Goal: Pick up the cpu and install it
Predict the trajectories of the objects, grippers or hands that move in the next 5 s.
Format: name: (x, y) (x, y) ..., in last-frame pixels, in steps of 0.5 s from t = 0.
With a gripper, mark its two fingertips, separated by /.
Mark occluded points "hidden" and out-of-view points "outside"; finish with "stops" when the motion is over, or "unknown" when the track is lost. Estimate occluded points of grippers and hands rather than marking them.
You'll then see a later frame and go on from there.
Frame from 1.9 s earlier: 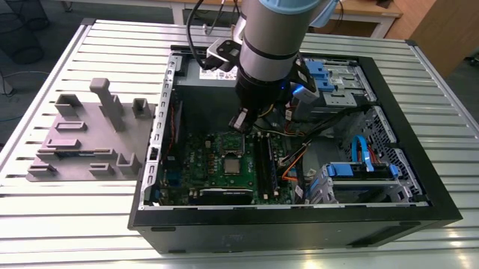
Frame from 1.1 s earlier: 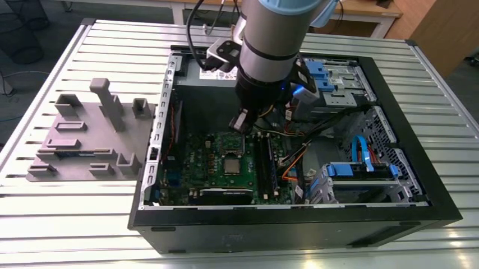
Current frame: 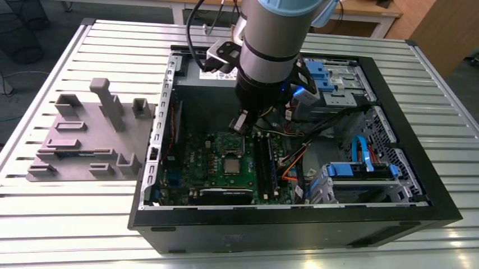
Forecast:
metal CPU socket cover frame: (232, 143) (232, 144) (232, 144) (232, 145) (232, 145) (232, 146) (232, 151) (232, 157) (232, 163) stops

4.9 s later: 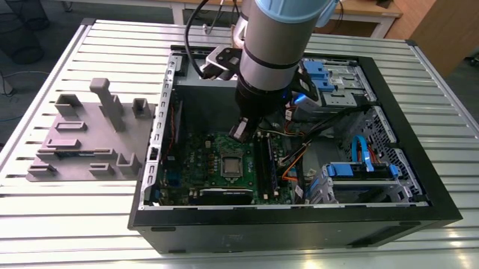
gripper: (248, 141)/(248, 141) (243, 142)/(243, 142) (241, 144)/(241, 144) (241, 144)/(241, 144) (241, 144)/(241, 144) (241, 144)/(241, 144) (245, 144)/(245, 144) (251, 144)/(251, 144) (255, 141)/(255, 141) (258, 138)/(258, 138) (259, 135)/(259, 135)

